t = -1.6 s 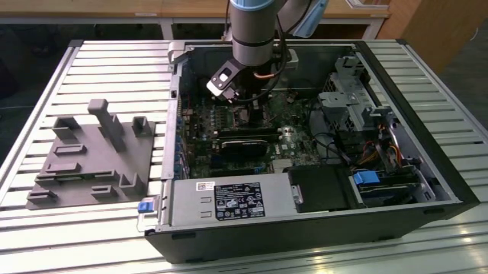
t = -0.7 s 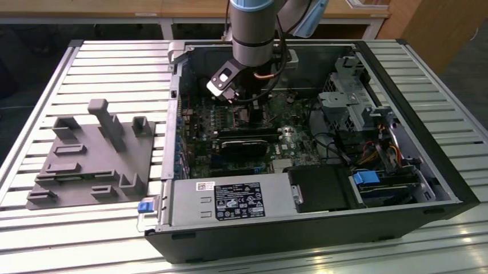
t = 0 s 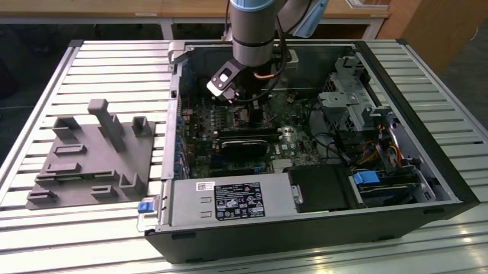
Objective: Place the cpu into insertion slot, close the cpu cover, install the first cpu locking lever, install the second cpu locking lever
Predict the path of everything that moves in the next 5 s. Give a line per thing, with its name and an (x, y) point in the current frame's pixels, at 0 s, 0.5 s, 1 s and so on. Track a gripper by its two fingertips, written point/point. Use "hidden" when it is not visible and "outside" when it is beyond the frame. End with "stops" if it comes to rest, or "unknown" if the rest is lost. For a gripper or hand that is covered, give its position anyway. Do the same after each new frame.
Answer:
gripper: (253, 130)/(250, 114) (253, 129)/(250, 113) (253, 127)/(250, 111) (253, 124)/(251, 114) (252, 120)/(251, 116) (252, 117)/(252, 117) stops

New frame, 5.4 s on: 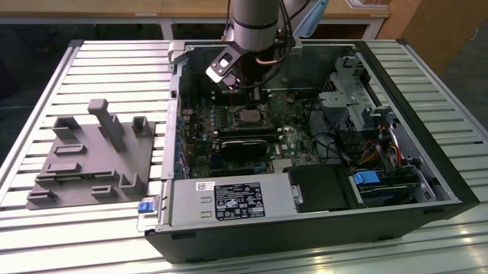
gripper: (252, 113)/(252, 113) (252, 109)/(252, 108) (253, 106)/(253, 105) (253, 108)/(253, 107) (256, 108)/(255, 108) (257, 105)/(257, 105) (257, 103)/(257, 103) (261, 103)/(261, 103) (265, 103)/(265, 103) (267, 103)/(267, 103) (271, 103)/(271, 102)

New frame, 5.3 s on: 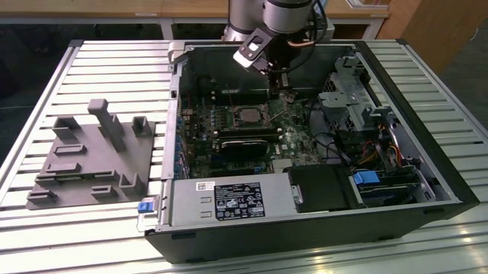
gripper: (274, 103)/(273, 102) (276, 103)/(276, 102) (277, 103)/(277, 102) (280, 103)/(280, 103) (283, 102)/(282, 102) (284, 102)/(284, 102) (286, 101)/(286, 101) (288, 101)/(288, 101) (290, 101)/(290, 101) stops

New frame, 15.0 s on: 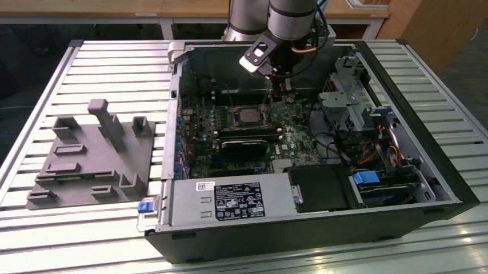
metal CPU socket cover: (267, 104) (266, 104) (266, 104) (259, 108) (249, 114) stops
gripper: (276, 104)/(276, 104) (275, 104)/(275, 104) (274, 104)/(274, 104) (273, 104)/(273, 104) (272, 105)/(272, 104) (272, 105)/(272, 105) (270, 105)/(270, 105) (267, 105)/(267, 105) (263, 105)/(263, 105) (261, 107)/(261, 107) (256, 108)/(256, 108)

